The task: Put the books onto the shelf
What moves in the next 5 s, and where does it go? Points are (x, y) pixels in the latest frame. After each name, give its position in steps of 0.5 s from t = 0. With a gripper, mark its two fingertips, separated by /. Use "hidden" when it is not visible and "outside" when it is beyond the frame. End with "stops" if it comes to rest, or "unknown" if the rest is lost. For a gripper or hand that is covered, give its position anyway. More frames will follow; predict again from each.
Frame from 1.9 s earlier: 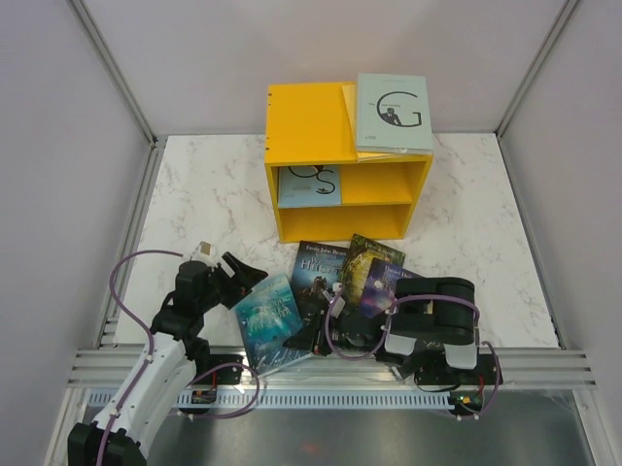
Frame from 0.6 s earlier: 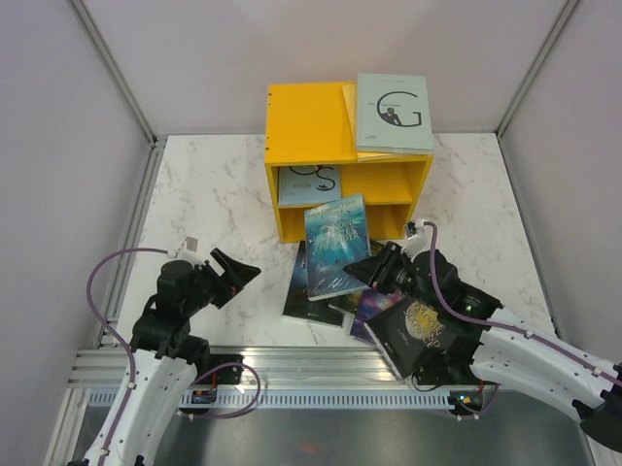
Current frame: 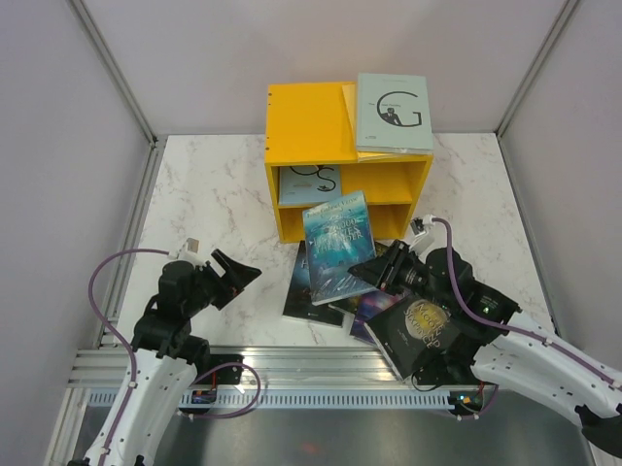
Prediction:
teal ocean-cover book: (340, 248) (331, 225) (322, 202) (317, 188) (316, 191) (316, 193) (314, 185) (312, 174) (310, 167) stops
robot's left gripper: (243, 286)/(258, 271) (243, 287)/(259, 271) (244, 288)/(260, 272) (246, 290)/(261, 274) (246, 290)/(262, 274) (247, 290)/(262, 275) (247, 290)/(262, 275) (247, 290)/(262, 276) (248, 291)/(263, 276) (253, 291)/(269, 274) (277, 291)/(295, 277)
robot's right gripper: (350, 268)/(355, 270) (349, 226)/(352, 230) (331, 206)/(334, 210) (324, 199)/(334, 211) (330, 209)/(341, 220) (334, 222)/(345, 233) (338, 224)/(342, 228) (339, 201)/(342, 206) (332, 185)/(340, 198) (355, 212)/(366, 222) (362, 271)/(378, 280)

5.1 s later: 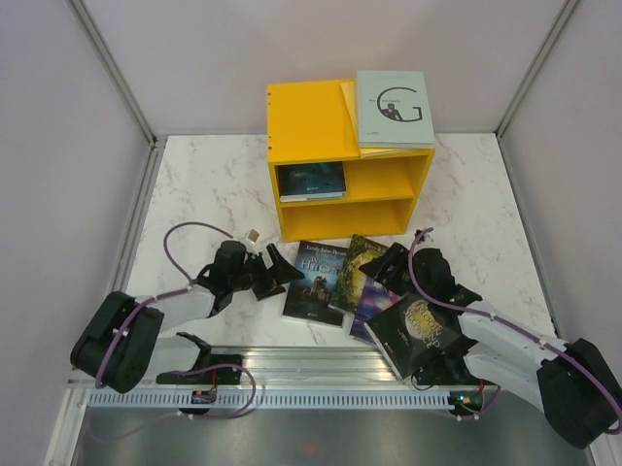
dark blue Wuthering Heights book: (317, 282) (319, 281) (311, 284) (297, 278) (297, 278) (299, 272) (312, 270) (328, 262) (337, 237) (339, 212) (325, 196)
robot's left gripper: (285, 289)/(303, 276) (313, 291)/(320, 286) (303, 293)/(306, 291) (291, 288)/(294, 286) (292, 287)/(294, 285) (294, 284)/(295, 281) (288, 280)/(296, 274) (278, 288)/(292, 280) stops
robot's right gripper: (361, 269)/(375, 278) (356, 264)/(367, 271) (359, 274)/(375, 282) (330, 307)/(346, 308) (313, 313)/(328, 314) (317, 304)/(318, 305) (330, 301)/(331, 301) (347, 294)/(349, 295) (354, 271)/(357, 272) (355, 243)/(357, 245) (343, 217)/(345, 219)

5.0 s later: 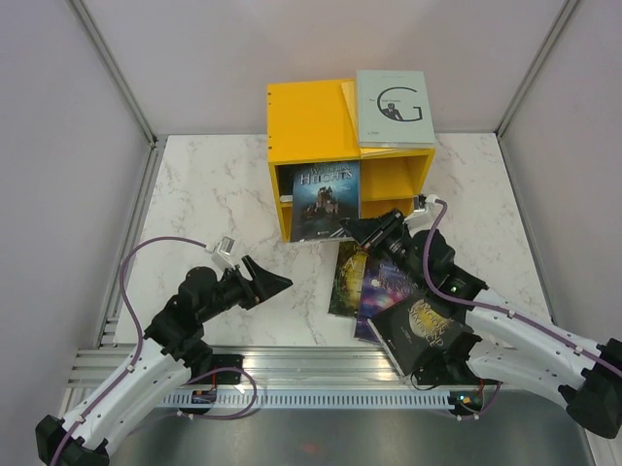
teal ocean-cover book: (311, 167) hidden hidden hidden (300, 163) stops
dark blue Wuthering Heights book: (326, 197) (320, 185) (314, 173) (312, 171) (304, 164) (299, 157) stops
yellow shelf: (348, 160) (347, 159) (346, 158) (346, 158) (340, 158) (335, 156) stops
grey-green book with large G: (394, 109) (393, 107) (392, 106) (392, 106) (386, 107) (381, 108) stops
robot's left gripper: (277, 288)/(290, 281) (277, 288)/(290, 281) (278, 292)/(292, 284) (279, 292)/(294, 284) (280, 292)/(294, 284) (280, 293)/(294, 285) (280, 292)/(294, 284) (282, 296)/(297, 288) (323, 313)/(339, 310) (359, 322)/(374, 319) (375, 325)/(381, 322)
robot's right gripper: (343, 220)/(345, 223) (327, 178)/(329, 183) (328, 188)/(337, 202) (333, 204)/(335, 206) (330, 192)/(331, 194) (320, 174)/(323, 182) (323, 183)/(335, 202) (357, 224)/(376, 236) (380, 281)/(402, 296) (378, 279)/(397, 293) (379, 277)/(397, 291)

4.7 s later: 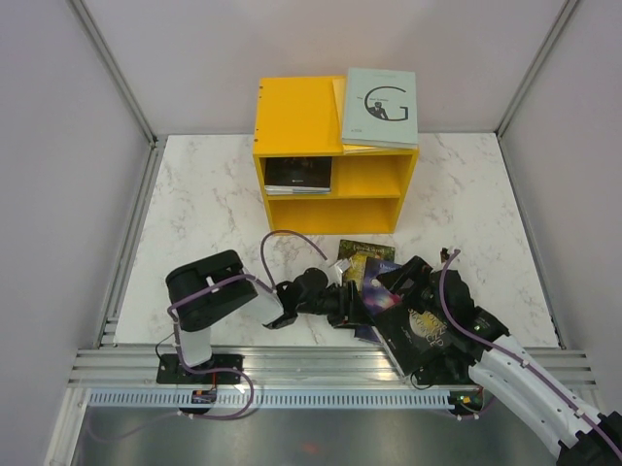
purple Robinson Crusoe book: (388, 303) (388, 303) (385, 302) (371, 299) (356, 299) (345, 307) (346, 313) (345, 315) (349, 312) (351, 308) (336, 295)
robot's left gripper: (367, 325)/(378, 322) (374, 326)/(380, 323) (369, 330)/(372, 328) (366, 329)/(368, 328) (325, 304)/(328, 304) (310, 303)/(314, 303) (306, 327)/(316, 325) (320, 332)/(327, 330) (331, 337)/(337, 332) (339, 335)/(341, 333) (328, 321)/(330, 320)
robot's right gripper: (378, 278)/(397, 292) (378, 277)/(396, 291) (378, 277)/(396, 291) (377, 278)/(395, 292) (374, 289)/(394, 302) (367, 296)/(387, 309) (361, 293)/(380, 306) (360, 292)/(378, 305) (360, 292)/(377, 305) (359, 291)/(377, 304) (352, 308)/(370, 316)

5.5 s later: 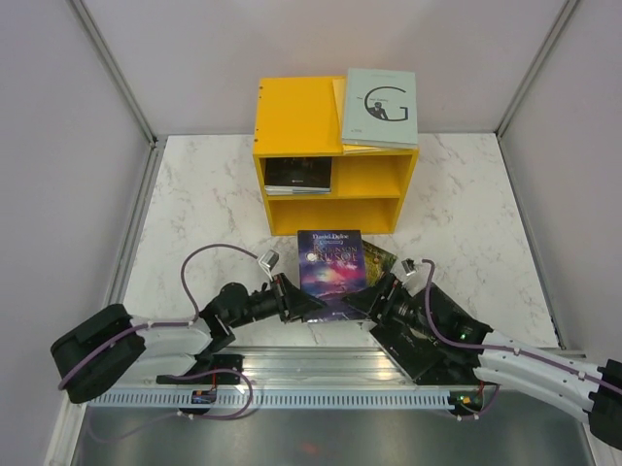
purple Robinson Crusoe book: (332, 276) (329, 268) (332, 268) (343, 248) (351, 173) (370, 109) (402, 94) (403, 82) (396, 85) (401, 85) (398, 98)
robot's left gripper: (326, 304)/(326, 303) (323, 300)/(323, 299) (318, 290)/(322, 287) (273, 284)/(285, 283) (271, 291)/(285, 288) (270, 293)/(283, 291) (271, 294)/(285, 292) stops
robot's right gripper: (343, 299)/(354, 308) (347, 289)/(348, 291) (352, 282)/(352, 283) (363, 273)/(366, 275) (380, 199)/(382, 201) (398, 88)/(403, 92) (438, 68)/(436, 74) (467, 68)/(464, 74) (434, 82)/(433, 89) (446, 81)/(445, 88) (435, 81)/(437, 115)

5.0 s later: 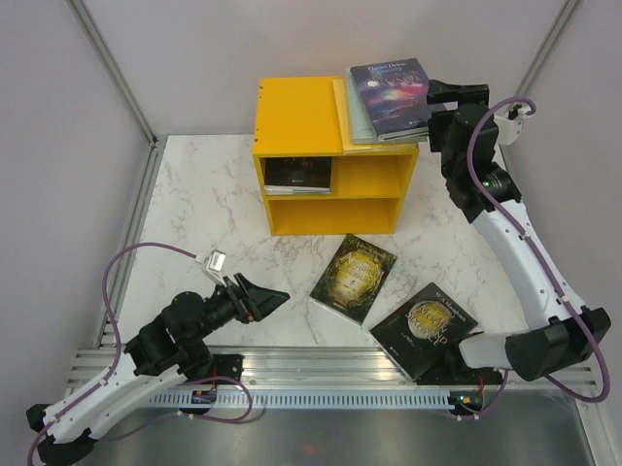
green Alice in Wonderland book: (354, 279) (354, 279) (354, 279) (354, 279) (354, 279) (359, 284) (367, 293) (370, 296) (368, 295) (361, 291) (359, 282)
robot's left gripper: (274, 294)/(288, 293) (274, 294)/(287, 293) (274, 296)/(289, 294) (284, 296)/(311, 294) (300, 273)/(327, 271) (331, 271)/(352, 272) (343, 299)/(355, 300) (340, 307)/(351, 306) (334, 315)/(343, 308) (341, 306)/(345, 302) (339, 293)/(339, 293)
robot's right gripper: (435, 81)/(437, 115) (438, 95)/(447, 129) (463, 120)/(477, 152) (407, 266)/(424, 288) (390, 268)/(405, 288) (370, 262)/(387, 280) (370, 272)/(384, 285) (381, 284)/(382, 285) (380, 281)/(381, 282) (372, 276)/(372, 277) (364, 266)/(365, 274)

